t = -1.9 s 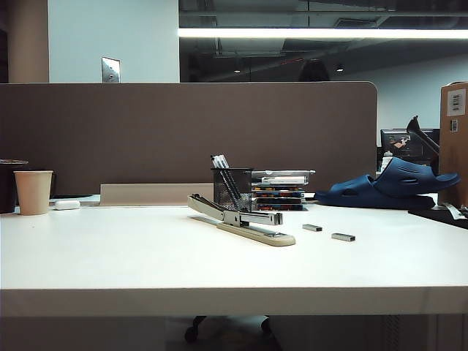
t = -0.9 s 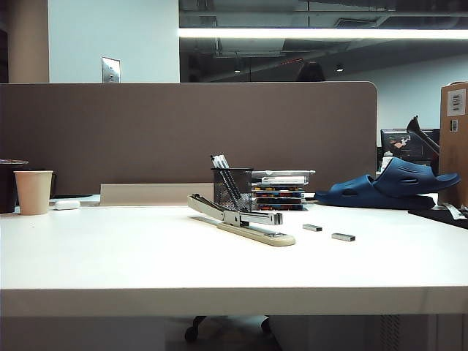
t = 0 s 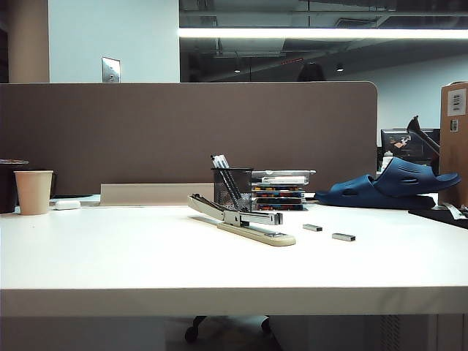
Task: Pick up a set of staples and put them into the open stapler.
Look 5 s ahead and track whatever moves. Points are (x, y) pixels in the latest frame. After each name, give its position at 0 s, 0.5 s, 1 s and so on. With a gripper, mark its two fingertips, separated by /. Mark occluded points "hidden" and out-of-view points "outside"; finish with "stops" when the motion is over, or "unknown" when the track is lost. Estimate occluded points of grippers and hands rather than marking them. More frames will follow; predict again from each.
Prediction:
robot's left gripper: outside outside outside outside outside (9, 67)/(9, 67) stops
robot's right gripper: outside outside outside (417, 44)/(418, 44) (365, 146)/(379, 149) (336, 196)/(357, 197) (340, 224)/(361, 222) (330, 238)/(350, 235) (337, 241)/(354, 238) (340, 241)/(351, 240) (342, 241)/(348, 240)

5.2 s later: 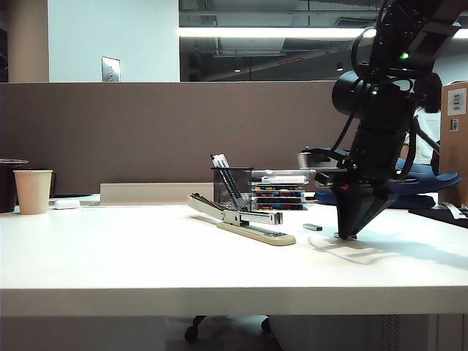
silver staple strip: (345, 235) (317, 201) (280, 185) (264, 196) (256, 209) (258, 210) (261, 210) (263, 211) (265, 214) stops
robot's left gripper: (9, 67)/(9, 67) (13, 28)/(13, 28) (42, 52)/(42, 52) (44, 57)/(44, 57) (45, 57)/(45, 57) (45, 57)/(45, 57) (45, 57)/(45, 57) (45, 57)/(45, 57) (45, 57)/(45, 57) (44, 61)/(44, 61) (46, 41)/(46, 41)
robot's right gripper: (342, 240)/(348, 239) (326, 204)/(332, 203) (274, 187)/(281, 188) (259, 204)/(266, 205) (252, 213)/(259, 214) (254, 213)/(261, 213) (255, 213)/(262, 213) (258, 213)/(264, 213) (258, 217)/(268, 217) (253, 200)/(269, 201) (277, 159)/(278, 159)

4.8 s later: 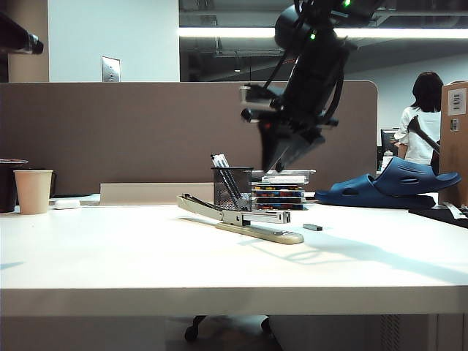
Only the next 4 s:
robot's left gripper: (45, 52)/(45, 52) (43, 39)/(43, 39) (19, 51)/(19, 51) outside outside outside outside outside outside
robot's right gripper: (261, 177)/(275, 177) (306, 125)/(307, 125) (367, 51)/(368, 51) (458, 11)/(460, 11) outside outside outside outside outside

